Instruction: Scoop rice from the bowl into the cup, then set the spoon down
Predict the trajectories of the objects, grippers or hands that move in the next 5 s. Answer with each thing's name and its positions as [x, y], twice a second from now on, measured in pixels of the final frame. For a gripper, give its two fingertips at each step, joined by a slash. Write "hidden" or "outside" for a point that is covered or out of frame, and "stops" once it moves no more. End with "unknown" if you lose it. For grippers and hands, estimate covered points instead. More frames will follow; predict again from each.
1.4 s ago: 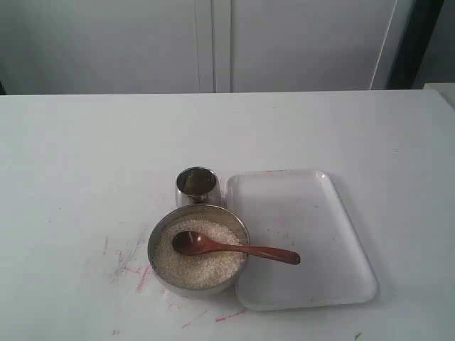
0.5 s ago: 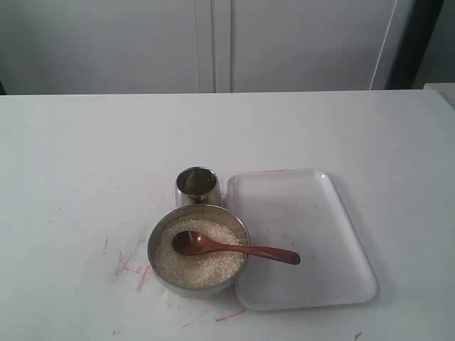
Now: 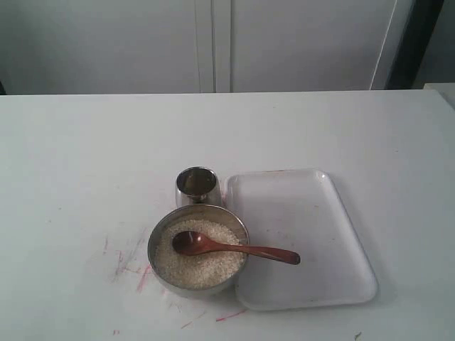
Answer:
brown wooden spoon: [232, 248] [232, 248] [232, 248] [232, 248] [232, 248] [232, 248] [232, 248] [232, 248] [231, 249] [226, 256] [233, 236]
robot's right gripper: outside outside outside [370, 134]/[370, 134] [311, 143]/[312, 143] [306, 160]/[318, 127] [315, 203]/[319, 169] [303, 213]/[308, 181] [298, 215]/[303, 185] [299, 205]/[301, 195] [302, 192]/[305, 182]

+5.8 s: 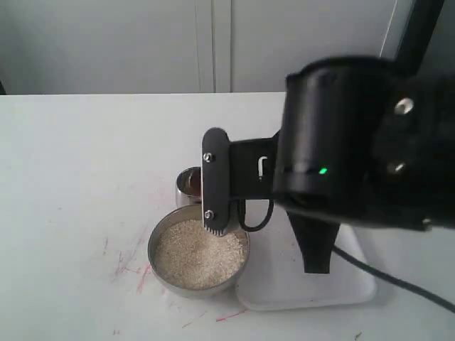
brown wooden spoon: [250, 195] hidden hidden hidden hidden hidden [256, 229] [243, 169] [245, 175] [242, 178] [237, 169]
robot's right gripper: [345, 129]/[347, 113] [326, 160]/[326, 146] [323, 155]/[322, 141] [321, 180]/[322, 167] [303, 204]/[306, 191] [293, 208]/[298, 198] [333, 197]/[341, 187] [322, 136]/[330, 127] [323, 134]/[330, 124] [308, 135]/[314, 125] [323, 119]/[325, 107]

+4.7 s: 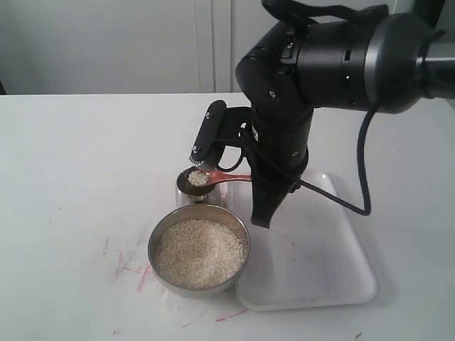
brown wooden spoon: [238, 178] [236, 163] [233, 154] [231, 145] [236, 119] [312, 131] [340, 159] [297, 213] [290, 214] [286, 216] [285, 220]
robot's right gripper: [314, 134]/[318, 123] [319, 109]/[320, 97] [327, 83]/[325, 69] [332, 73]/[330, 59] [342, 76]/[347, 62] [424, 48]/[439, 37] [378, 180]/[394, 178] [333, 188]/[347, 187] [326, 189]/[339, 188] [316, 188]/[328, 188] [319, 191]/[332, 191]

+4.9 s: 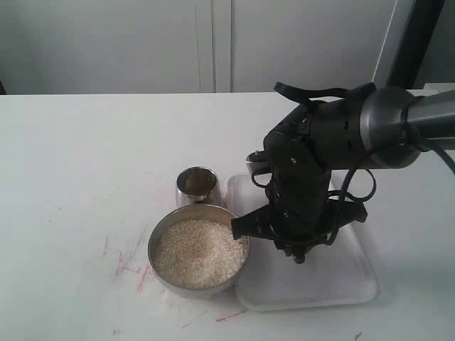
brown wooden spoon: [285, 219] [284, 224] [284, 227] [283, 228] stops
robot's right gripper: [317, 189]/[329, 189] [316, 195]/[328, 195] [313, 198]/[325, 197] [310, 196]/[332, 195] [344, 174]/[371, 170] [451, 182]/[453, 182] outside outside outside outside outside

